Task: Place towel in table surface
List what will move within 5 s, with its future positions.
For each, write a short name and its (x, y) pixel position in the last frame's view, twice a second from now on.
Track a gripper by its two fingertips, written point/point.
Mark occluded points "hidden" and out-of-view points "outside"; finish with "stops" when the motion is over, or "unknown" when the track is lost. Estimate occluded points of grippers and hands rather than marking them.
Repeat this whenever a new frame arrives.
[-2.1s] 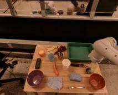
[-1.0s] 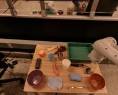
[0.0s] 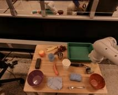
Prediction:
robot's right gripper: (92, 70)/(89, 56) (92, 70)/(89, 56) (85, 73)/(81, 59) (77, 76)/(72, 62) (73, 80)/(67, 66) (73, 80)/(67, 66) (72, 88)/(64, 73) (65, 91)/(57, 77) (62, 92)/(54, 79) (61, 92)/(53, 79) (60, 91)/(53, 78)

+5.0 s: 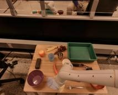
light blue towel: (55, 83) (55, 83) (55, 83) (55, 83) (54, 84) (53, 85) (52, 86) (53, 87) (55, 85) (53, 85) (51, 87)
robot's right gripper: (60, 91)/(53, 78) (60, 90)/(53, 78) (61, 90)/(54, 77) (61, 91)/(54, 78) (59, 89)/(55, 82) (58, 87)/(56, 84) (58, 87)/(56, 83) (59, 87)/(56, 84) (61, 86)/(58, 82) (59, 85)/(57, 81) (56, 87)/(53, 83)

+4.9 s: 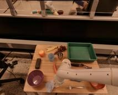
light blue towel: (51, 86) (52, 89) (56, 86) (55, 85) (50, 86) (52, 89) (59, 85) (54, 85) (49, 88) (55, 88) (61, 85)
robot's right gripper: (56, 86)/(54, 83) (58, 88)/(55, 85) (63, 86)/(60, 83) (60, 84)/(58, 81) (55, 86)/(53, 83) (58, 89)/(55, 85) (65, 85)/(62, 82) (60, 84)/(58, 81) (54, 88)/(52, 85) (61, 88)/(58, 84) (67, 85)/(65, 82)

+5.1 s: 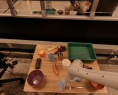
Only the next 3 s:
light blue towel: (62, 85) (54, 85) (47, 87) (51, 89) (56, 88) (53, 87) (50, 86)
robot's right gripper: (68, 85)/(65, 81) (59, 85)/(57, 81) (52, 86)/(50, 83) (57, 88)/(54, 85) (64, 87)/(61, 84) (58, 86)/(56, 83) (56, 85)/(54, 82)

